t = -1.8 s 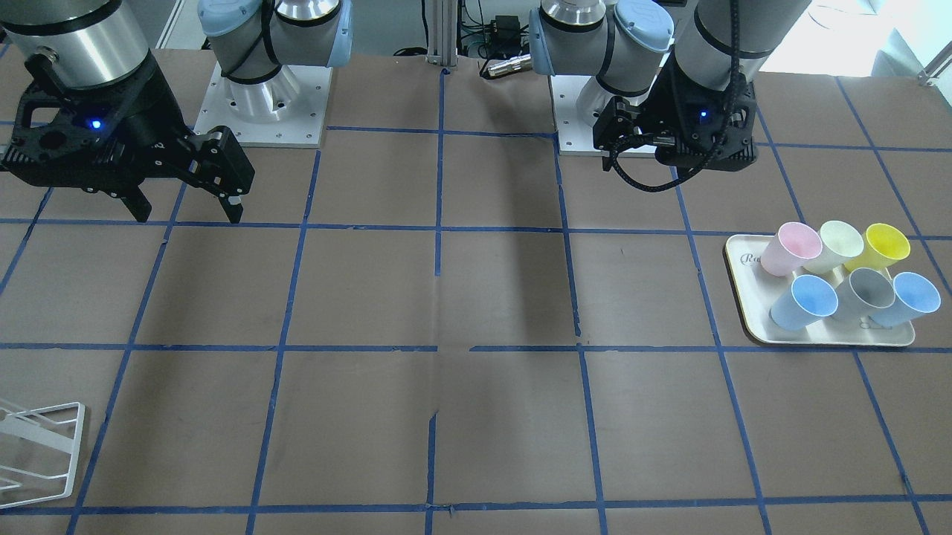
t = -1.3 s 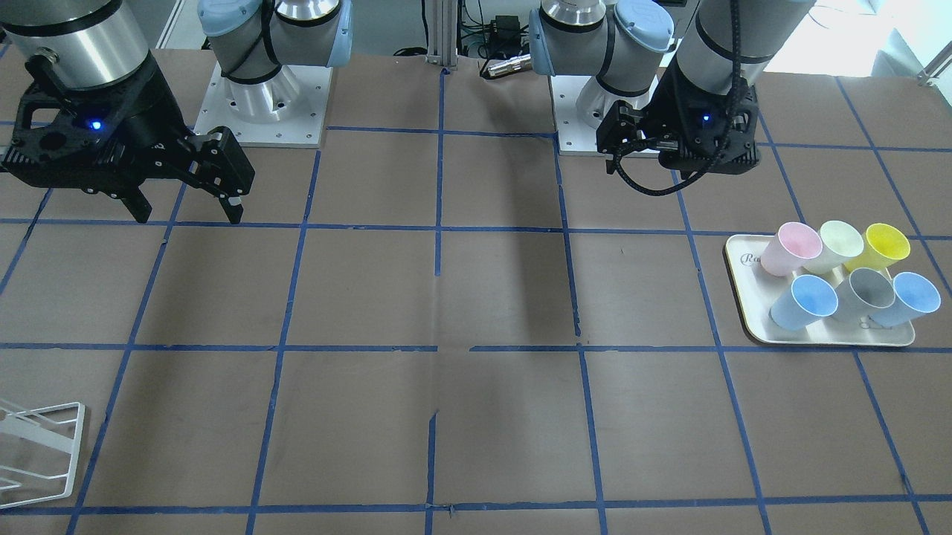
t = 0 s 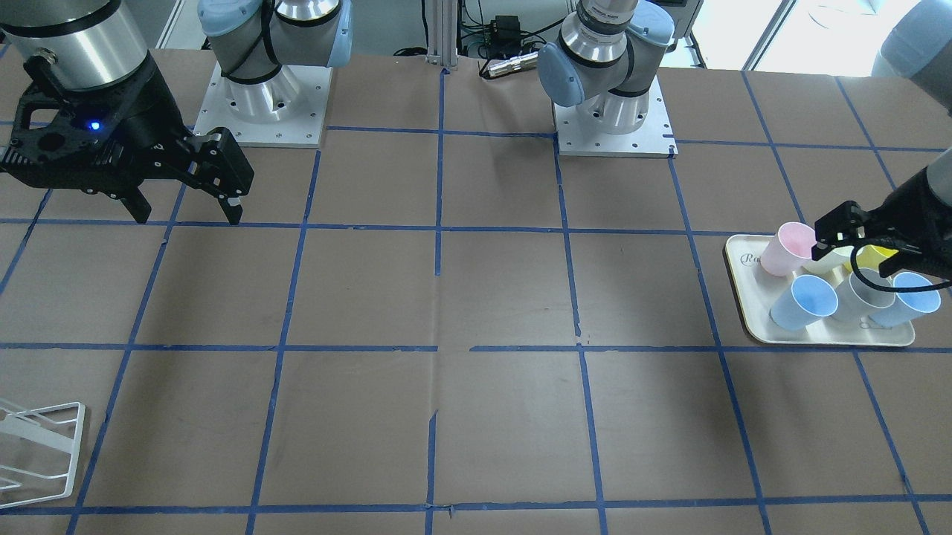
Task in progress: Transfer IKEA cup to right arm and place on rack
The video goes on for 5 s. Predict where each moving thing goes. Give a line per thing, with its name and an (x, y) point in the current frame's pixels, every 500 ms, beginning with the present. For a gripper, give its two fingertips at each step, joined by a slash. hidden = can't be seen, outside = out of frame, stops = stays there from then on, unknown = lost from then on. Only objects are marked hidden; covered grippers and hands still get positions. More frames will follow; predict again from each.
light blue plastic cup: (803, 303) (803, 303) (803, 303) (803, 303) (803, 303) (805, 303) (812, 301) (809, 296) (701, 282) (592, 247) (482, 198)
robot's left gripper: (878, 272)/(816, 256) (887, 290)/(830, 266) (875, 312)/(821, 287) (860, 319)/(812, 294) (847, 321)/(805, 296) (827, 316)/(813, 308) (830, 313)/(828, 312) (836, 307)/(835, 307) (738, 293)/(736, 292) (616, 270)/(615, 269) (507, 211)/(506, 210)
robot's right gripper: (234, 216)/(152, 215) (234, 216)/(152, 215) (234, 216)/(152, 215) (234, 216)/(152, 215) (235, 216)/(153, 215) (237, 216)/(155, 215) (237, 216)/(155, 215) (237, 216)/(155, 215) (234, 216)/(152, 216) (212, 217)/(129, 221) (175, 217)/(89, 230)

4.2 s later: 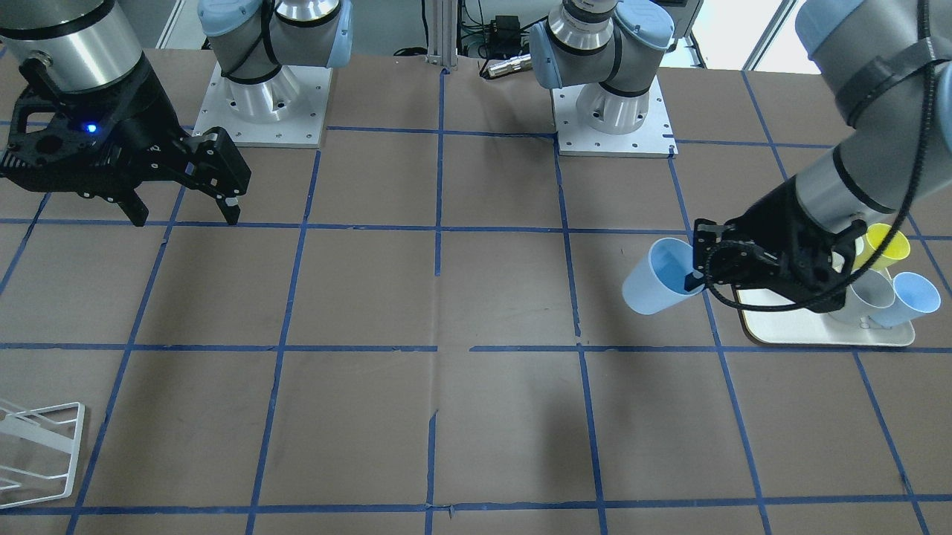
light blue plastic cup: (659, 276) (549, 228) (465, 177) (435, 122) (405, 67) (383, 24) (386, 16) stops
robot's left gripper: (690, 286)/(688, 285) (572, 253)/(571, 252) (472, 181)/(470, 179) (413, 120)/(412, 119) (401, 74)/(401, 72) (400, 42)/(400, 40) (400, 30)/(401, 27) stops
robot's right gripper: (231, 217)/(148, 218) (198, 217)/(113, 224) (162, 216)/(75, 234) (160, 171)/(82, 215) (220, 80)/(160, 157) (266, 8)/(230, 90) outside/(281, 26) outside/(307, 7) outside/(318, 14) outside/(346, 15) outside/(356, 30)

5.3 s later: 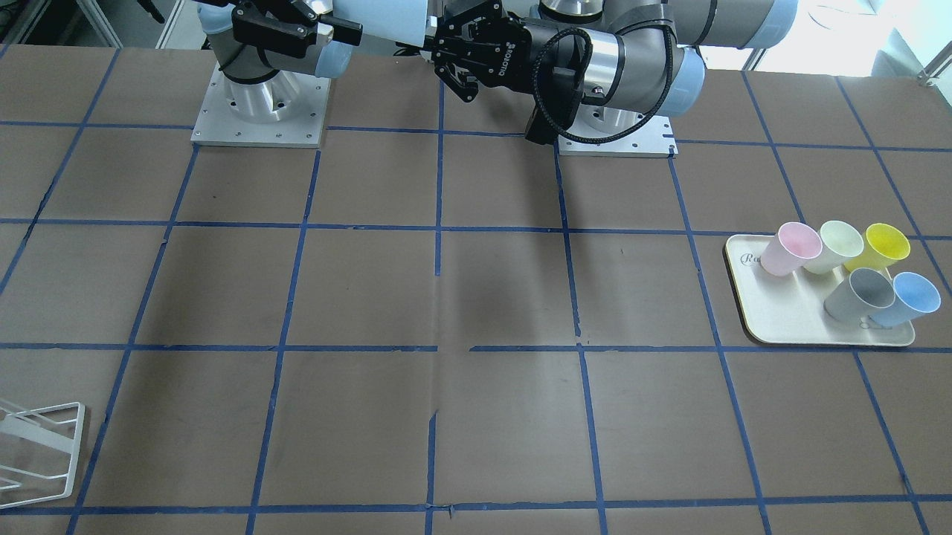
light blue plastic cup: (381, 13) (381, 14) (381, 15) (370, 21) (339, 41) (209, 154) (79, 266) hidden hidden hidden hidden
robot's left gripper: (395, 31)/(395, 29) (395, 31)/(395, 29) (393, 34)/(396, 16) (405, 58)/outside (426, 94)/(427, 31) (483, 156)/(461, 114) (581, 200)/(536, 183) (676, 181)/(616, 181) (694, 166)/(629, 169) stops
robot's right gripper: outside/(358, 33) outside/(366, 25) outside/(366, 23) outside/(365, 23) (331, 1)/(323, 51) (234, 113)/(217, 161) (94, 237)/(61, 281) outside outside outside outside

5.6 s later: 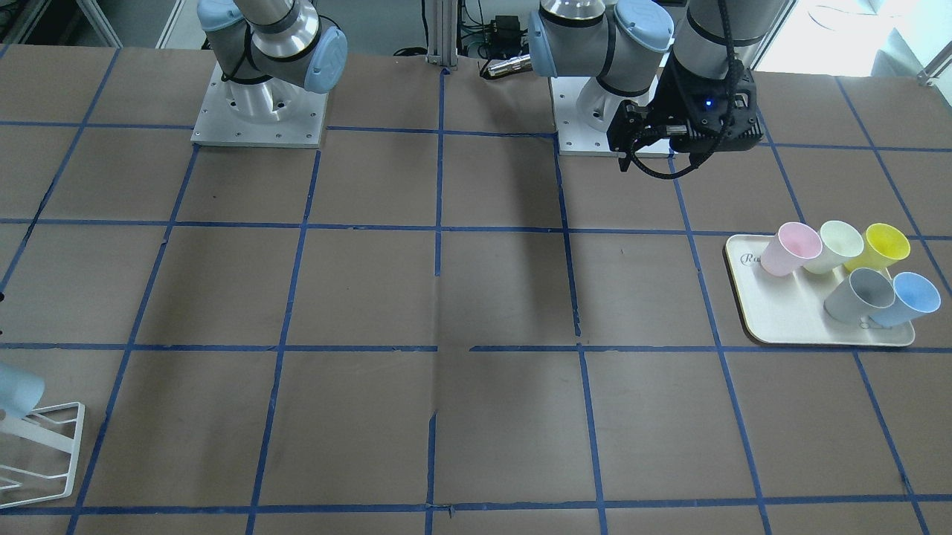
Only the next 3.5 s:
robot's left gripper: (689, 165)/(625, 168) (689, 164)/(625, 167) (670, 164)/(607, 162) stops
robot's right gripper: outside (38, 329)/outside (204, 272)/(124, 303) (254, 220)/(177, 223) (252, 232)/(175, 229) stops

